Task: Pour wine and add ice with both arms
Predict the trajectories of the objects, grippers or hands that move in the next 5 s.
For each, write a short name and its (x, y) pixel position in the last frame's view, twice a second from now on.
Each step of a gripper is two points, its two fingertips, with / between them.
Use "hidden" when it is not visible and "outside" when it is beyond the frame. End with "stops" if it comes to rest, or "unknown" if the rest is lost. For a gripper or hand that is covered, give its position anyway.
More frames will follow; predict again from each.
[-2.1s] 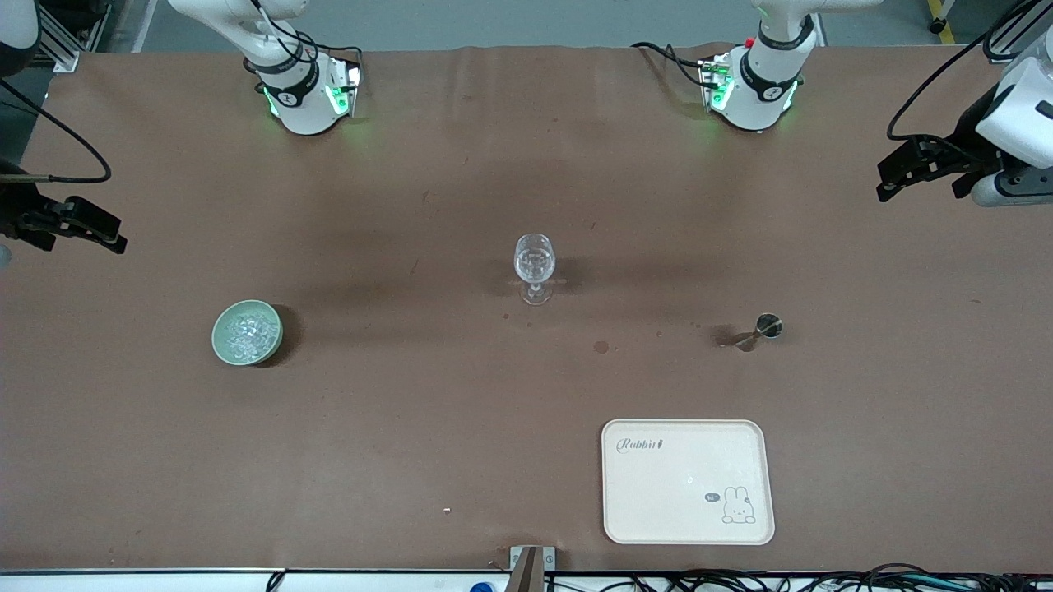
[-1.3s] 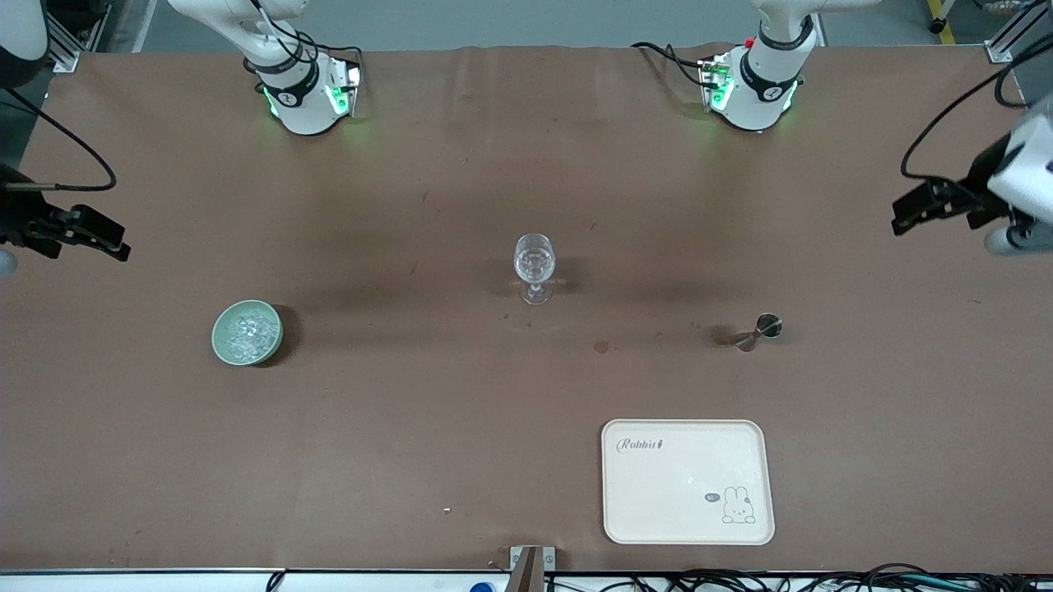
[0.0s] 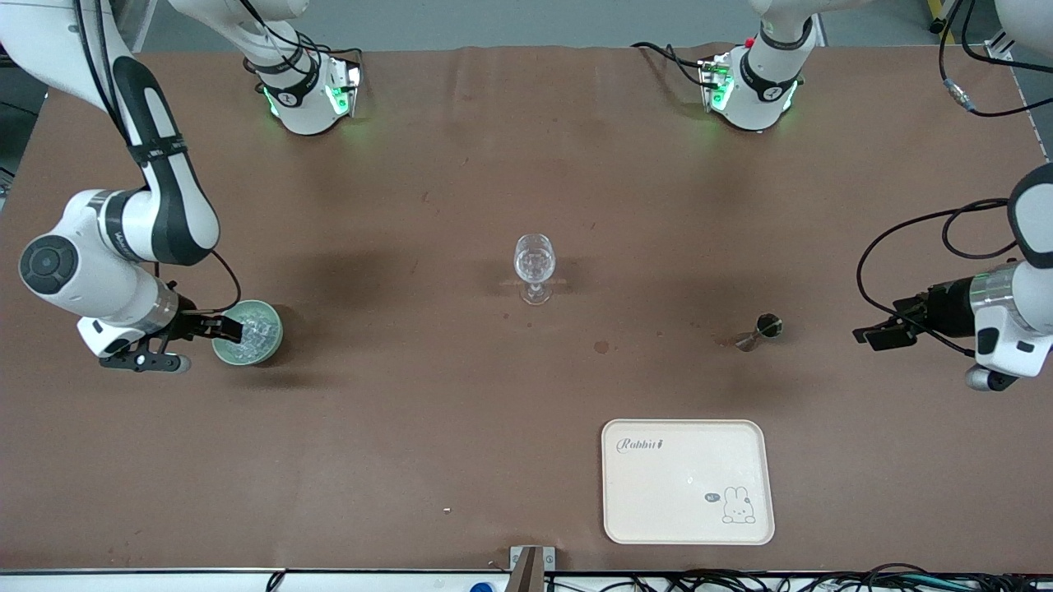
clear ice cube: (253, 331) (253, 331) (253, 331) (253, 331) (253, 331) (253, 331) (240, 333) (223, 336) (173, 328) (133, 302) (118, 270)
robot's left gripper: (857, 336)/(892, 309) (840, 362)/(850, 323) (810, 359)/(814, 318) (782, 355)/(785, 317) (771, 353)/(774, 317) (761, 350)/(762, 316) (756, 345)/(757, 316) (753, 342)/(754, 317) (751, 339)/(752, 319) (750, 334)/(751, 324) (748, 331)/(749, 322)
robot's right gripper: (192, 335)/(236, 338) (212, 332)/(253, 334) (220, 327)/(258, 329) (233, 327)/(259, 328) (234, 331)/(255, 332) (238, 332)/(250, 332) (237, 333)/(249, 334) (215, 340)/(228, 341) (147, 339)/(162, 340) (110, 300)/(128, 301) (98, 269)/(116, 270)

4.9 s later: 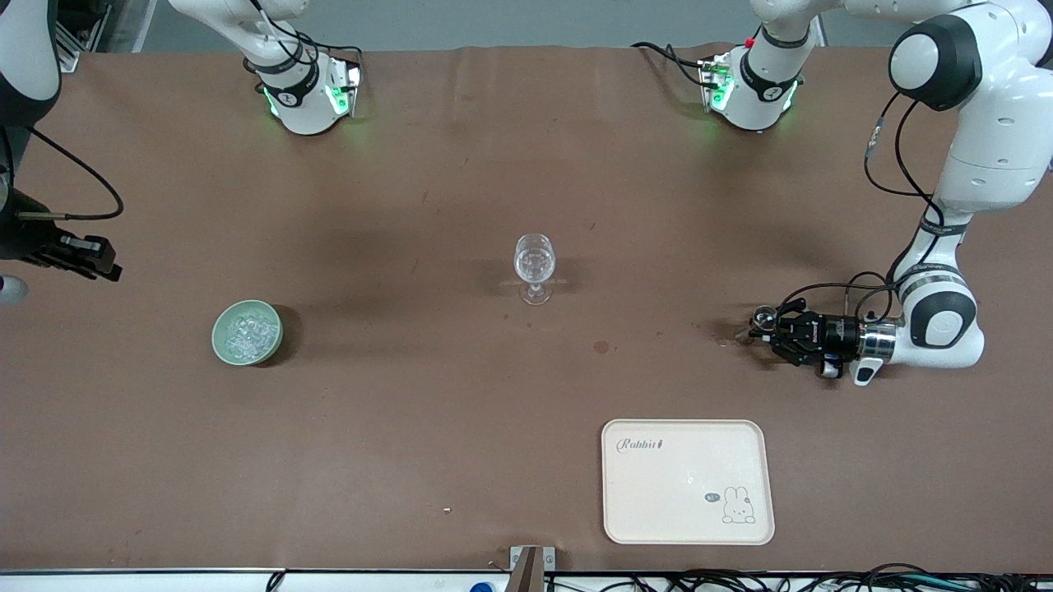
steel jigger: (754, 329) (740, 327) (724, 317) (680, 293) (642, 261) (610, 243) (586, 241) (562, 239) (555, 240) stops
clear ice cube: (118, 273) (118, 265) (115, 259) (107, 247) (112, 245) (124, 245) (127, 247) (130, 250) (130, 251) (134, 253) (139, 253)
robot's left gripper: (749, 332)/(750, 322) (735, 332)/(736, 322) (716, 323)/(718, 313) (672, 301)/(674, 291) (636, 271)/(639, 261) (604, 256)/(607, 246) (572, 253)/(575, 243) stops
robot's right gripper: (99, 273)/(117, 274) (98, 264)/(116, 265) (93, 258)/(112, 259) (86, 246)/(105, 247) (92, 245)/(111, 246) (104, 245)/(122, 246) (109, 249)/(128, 250) (110, 249)/(129, 250) (109, 250)/(128, 250) (111, 253)/(130, 253) (118, 254)/(137, 254)

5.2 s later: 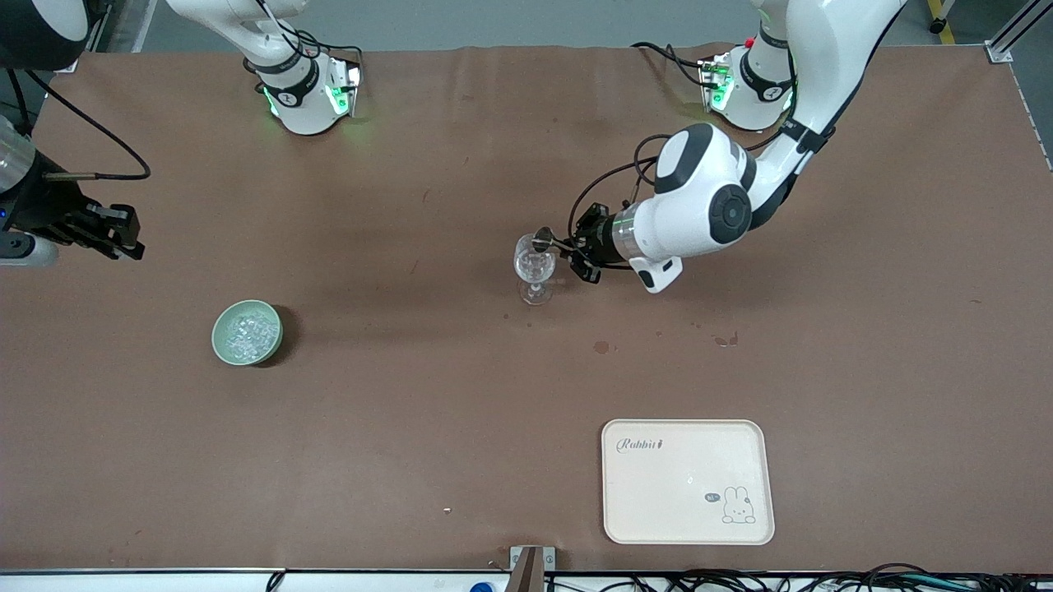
steel jigger: (550, 245) (548, 247) (594, 267) (645, 290) (693, 325) (730, 375) (758, 422) (766, 439) (752, 436) (745, 438) (737, 442)
clear ice cube: (142, 253) (146, 253) (231, 251) (325, 248) (444, 241) (528, 237) (541, 243) hidden hidden hidden (533, 263)
robot's left gripper: (564, 255)/(566, 244) (562, 256)/(563, 245) (572, 260)/(573, 249) (626, 285)/(628, 274) (693, 339)/(694, 327) (726, 390)/(725, 378) (755, 433)/(751, 421) (765, 451)/(760, 440) (750, 447)/(745, 436) (740, 449)/(736, 439) (734, 452)/(729, 442)
robot's right gripper: (121, 254)/(140, 254) (126, 254)/(145, 254) (161, 254)/(180, 253) (280, 249)/(298, 249) (427, 245)/(444, 245) (516, 236)/(532, 236) (525, 239)/(540, 239) (530, 251)/(544, 251) (526, 255)/(540, 254) (506, 259)/(547, 256) (412, 281)/(467, 281)

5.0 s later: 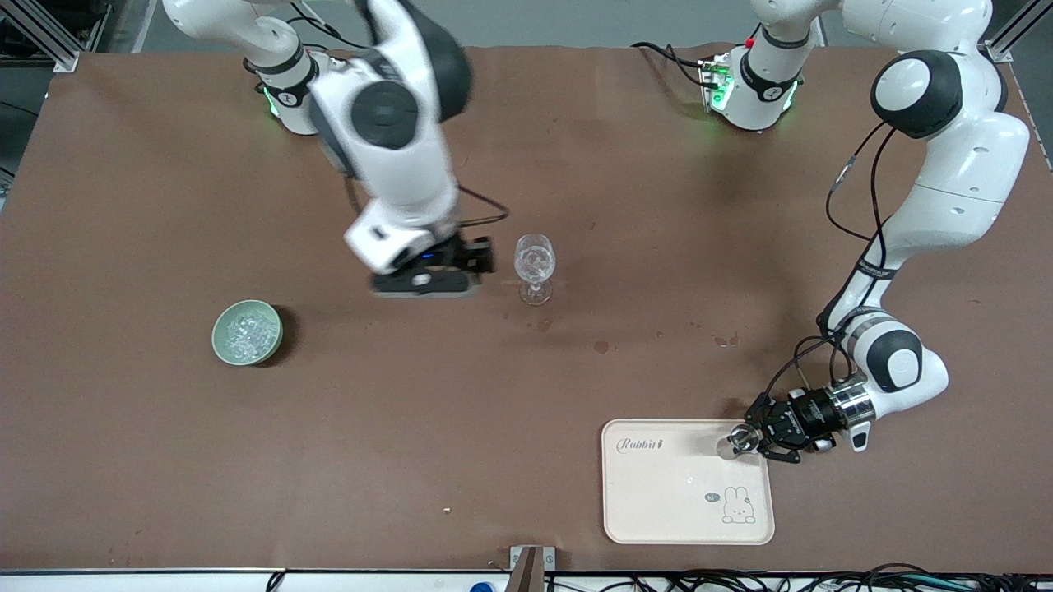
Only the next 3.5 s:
robot's left gripper: (735, 452)/(730, 442) (746, 462)/(732, 435) (774, 459)/(761, 413) (813, 410)/(823, 367) (847, 342)/(880, 304) (816, 281)/(871, 258) (858, 231)/(925, 220) (872, 191)/(938, 182)
robot's right gripper: (415, 280)/(470, 281) (243, 301)/(299, 314) (151, 288)/(207, 302) (100, 266)/(158, 276) (38, 265)/(104, 269) (12, 240)/(87, 241) (34, 225)/(108, 224) (41, 219)/(113, 219)

